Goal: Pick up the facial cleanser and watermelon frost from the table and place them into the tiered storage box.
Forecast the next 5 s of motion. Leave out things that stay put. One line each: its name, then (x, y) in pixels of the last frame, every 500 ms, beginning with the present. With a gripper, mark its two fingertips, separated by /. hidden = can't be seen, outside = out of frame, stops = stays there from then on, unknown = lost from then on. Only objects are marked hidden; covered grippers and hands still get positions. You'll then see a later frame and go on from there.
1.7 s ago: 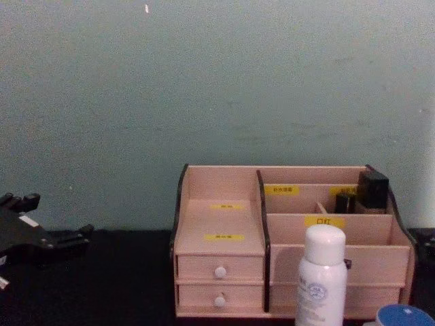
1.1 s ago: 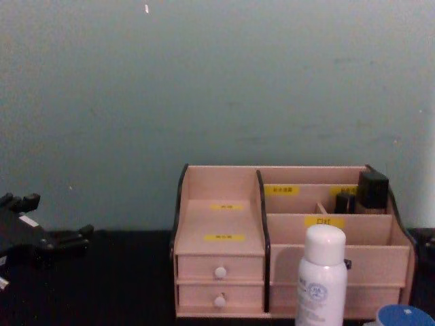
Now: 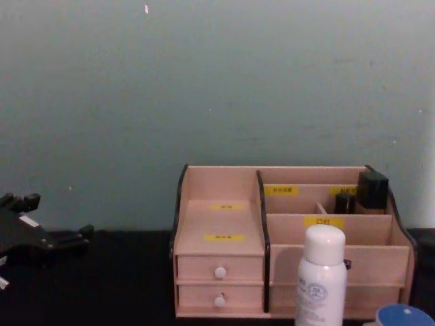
white facial cleanser bottle: (322, 299) (322, 299) (322, 299) (322, 299) (322, 299) (322, 299) (322, 299) (324, 273) (326, 244) (324, 164) (318, 132)
robot's right gripper: (422, 245)/outside (377, 290)/(407, 248) (341, 310)/(367, 268) (315, 311)/(341, 271) (299, 310)/(325, 272) (299, 309)/(325, 272) (303, 301)/(320, 277) (304, 300)/(319, 278) (310, 254)/(325, 236) (308, 153)/(325, 142) (303, 122)/(322, 114)

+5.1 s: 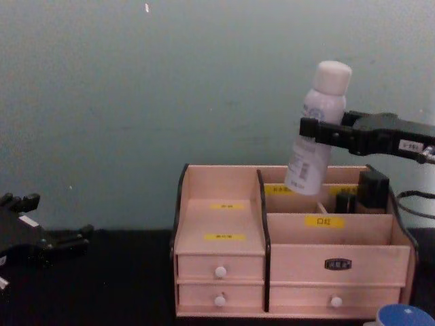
white facial cleanser bottle: (317, 128) (311, 144) (307, 162) (305, 179) (305, 184) (303, 189) (300, 193) stops
robot's right gripper: (302, 124)/(321, 116) (294, 140)/(314, 132) (290, 156)/(310, 148) (289, 175)/(308, 167) (288, 179)/(307, 171) (285, 181)/(312, 169) (285, 176)/(317, 162) (323, 153)/(356, 139) (392, 212)/(421, 194) (406, 291)/(432, 266) (400, 322)/(426, 293)

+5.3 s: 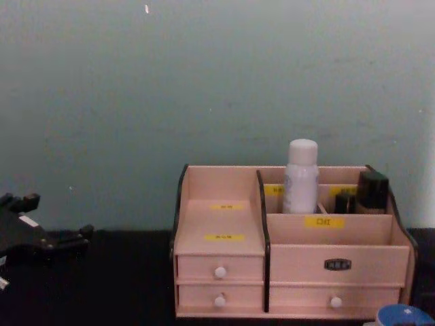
clear jar with blue lid: (398, 325) (398, 325) (398, 325) (398, 325) (397, 325) (387, 314) (343, 271) (280, 213) (242, 200) (229, 205) (227, 208)
robot's right gripper: outside/(423, 302) outside/(417, 310) outside/(417, 310) outside/(416, 311) outside/(412, 314) (389, 325)/(405, 303) (340, 243)/(356, 227) (269, 191)/(287, 177) (228, 187)/(247, 174) (215, 192)/(235, 180) (213, 201)/(233, 189)

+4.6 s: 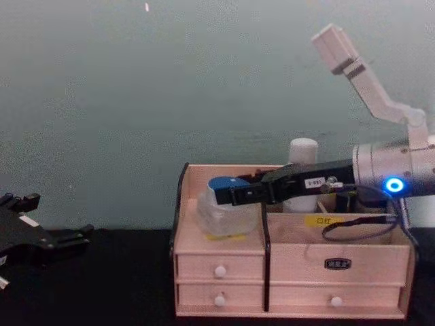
robot's right gripper: (215, 195)/(234, 183) (212, 200)/(232, 188) (212, 200)/(233, 188) (211, 204)/(237, 188) (211, 201)/(239, 183) (217, 173)/(246, 154) (267, 190)/(296, 168) (359, 210)/(391, 189) (434, 205)/outside outside outside

